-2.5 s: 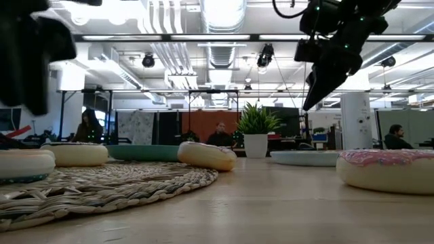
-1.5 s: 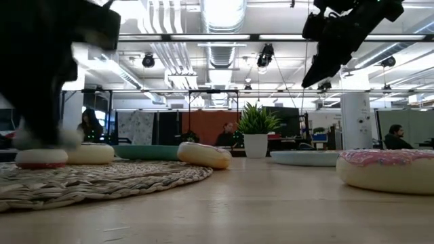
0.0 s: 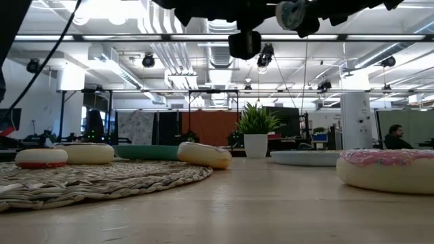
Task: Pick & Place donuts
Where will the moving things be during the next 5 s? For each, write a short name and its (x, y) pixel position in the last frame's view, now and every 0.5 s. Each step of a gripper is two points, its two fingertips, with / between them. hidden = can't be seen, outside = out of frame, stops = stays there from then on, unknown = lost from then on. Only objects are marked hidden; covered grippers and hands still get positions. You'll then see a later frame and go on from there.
small blue frosted donut: (290, 15) (287, 23) (286, 30) (288, 38) (291, 44) (298, 61) (312, 101) (310, 145) (307, 149) stops
robot's left gripper: (291, 7)/(291, 7) (283, 25)/(283, 25) (286, 23)/(286, 23) (287, 28)/(287, 28) (290, 35)/(290, 35) (289, 47)/(291, 41) (278, 35)/(285, 21) outside outside stops
robot's right gripper: (301, 16)/(284, 27) (309, 17)/(293, 28) (303, 32)/(287, 40) (301, 31)/(288, 37) (299, 35)/(293, 38) (303, 49)/(303, 49) (313, 95)/(313, 96) (309, 138)/(310, 139) (313, 139)/(314, 138) (313, 139)/(314, 138) (313, 145)/(314, 144)

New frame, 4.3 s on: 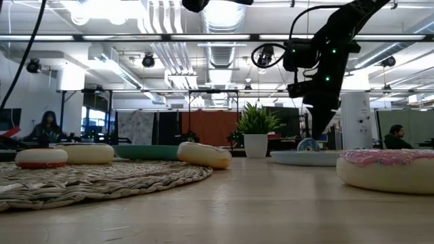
robot's left gripper: outside outside (249, 2)/outside (246, 5)/outside (244, 8)/outside (238, 28)/(247, 18) (238, 30)/(247, 21) (237, 30)/(246, 21) (236, 32)/(245, 23) stops
robot's right gripper: (315, 138)/(316, 138) (313, 143)/(313, 143) (311, 144)/(311, 144) (310, 144)/(309, 143) (306, 139)/(305, 137) (315, 134)/(308, 131) (314, 147)/(308, 144) (312, 152)/(308, 149) (310, 158)/(307, 156) (301, 153)/(301, 153) (317, 145)/(317, 145)

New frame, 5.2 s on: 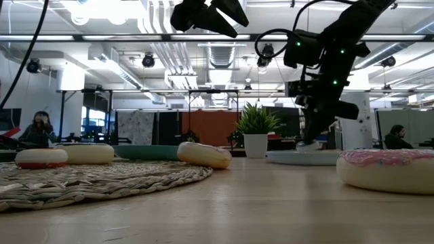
small red frosted donut: (41, 159) (41, 159) (41, 159) (41, 159) (41, 159) (41, 159) (41, 159) (42, 159) (52, 145) (78, 97) hidden
robot's left gripper: (235, 32)/(244, 24) (235, 32)/(244, 24) (213, 54)/(222, 47) (108, 103)/(112, 100) (45, 137)/(49, 138) (12, 143)/(7, 140) (34, 123)/(34, 122) (38, 146)/(38, 148) (41, 155)/(43, 157) (88, 79)/(88, 79) outside
robot's right gripper: (306, 142)/(306, 142) (305, 144)/(303, 143) (305, 98)/(303, 97) (324, 92)/(321, 92) (308, 94)/(306, 94) (306, 91)/(304, 92) (298, 85)/(297, 86) (300, 88)/(299, 89) (300, 89)/(300, 89) (295, 67)/(294, 70) outside/(274, 3)

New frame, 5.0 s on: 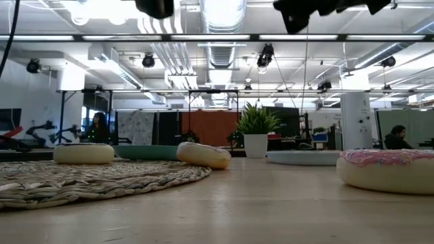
small red frosted donut: hidden (246, 4) (251, 8) (257, 12) (264, 21) (275, 84) (285, 148) (284, 150) stops
robot's left gripper: outside outside outside (256, 1)/(256, 0) (256, 20)/(258, 10) (236, 41)/(244, 27) (237, 33)/(245, 17) (235, 33)/(243, 17) (229, 42)/(237, 27) (195, 70)/(201, 58) (202, 108)/(202, 108)
robot's right gripper: outside/(275, 6) outside/(267, 2) (273, 5)/(255, 11) (268, 8)/(258, 12) (271, 19)/(270, 20) (291, 94)/(291, 94) (287, 143)/(287, 143) (285, 144)/(285, 145) (288, 138)/(289, 138) (306, 103)/(300, 102) (313, 103)/(309, 102)

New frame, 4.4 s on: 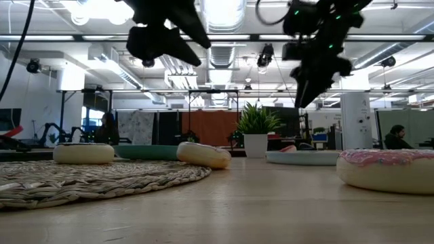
pale pink frosted donut: (204, 155) (205, 155) (205, 155) (205, 155) (204, 155) (190, 139) (176, 124) (163, 114) (149, 131) (147, 142) (147, 151)
robot's left gripper: (200, 61)/(209, 48) (199, 104)/(200, 102) (204, 130)/(203, 132) (207, 136)/(207, 140) (206, 144)/(205, 149) (201, 151)/(201, 154) (215, 107)/(215, 107) (167, 106)/(167, 106) (150, 125)/(150, 125) (154, 131)/(160, 130) (158, 107)/(165, 105)
robot's right gripper: (301, 108)/(297, 108) (315, 103)/(309, 103) (311, 101)/(307, 100) (310, 100)/(307, 100) (310, 100)/(308, 100) (310, 100)/(308, 100) (310, 100)/(307, 100) (309, 99)/(306, 100) stops

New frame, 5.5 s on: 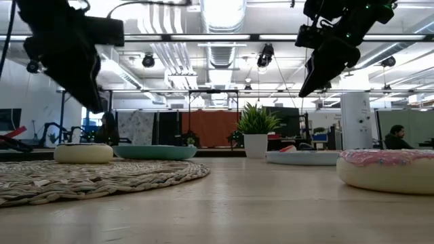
chocolate frosted donut: (83, 153) (83, 153) (87, 154) (125, 114) (134, 127) (133, 142) stops
robot's left gripper: (102, 109)/(100, 110) (81, 137)/(78, 140) (81, 150)/(79, 154) (116, 116)/(116, 116) (133, 131)/(133, 131) (135, 137)/(135, 138) (132, 129)/(137, 131) (155, 81)/(161, 77) (152, 66)/(156, 60) (128, 70)/(128, 62) (124, 71)/(124, 63)
robot's right gripper: (302, 96)/(301, 96) (300, 95)/(299, 95) (300, 95)/(299, 95) (300, 95)/(299, 96) (300, 95)/(300, 96) (300, 95)/(300, 96) (300, 94)/(300, 96) (320, 81)/(316, 86) (358, 99)/(352, 108) (365, 131)/(357, 138) (375, 154)/(364, 158)

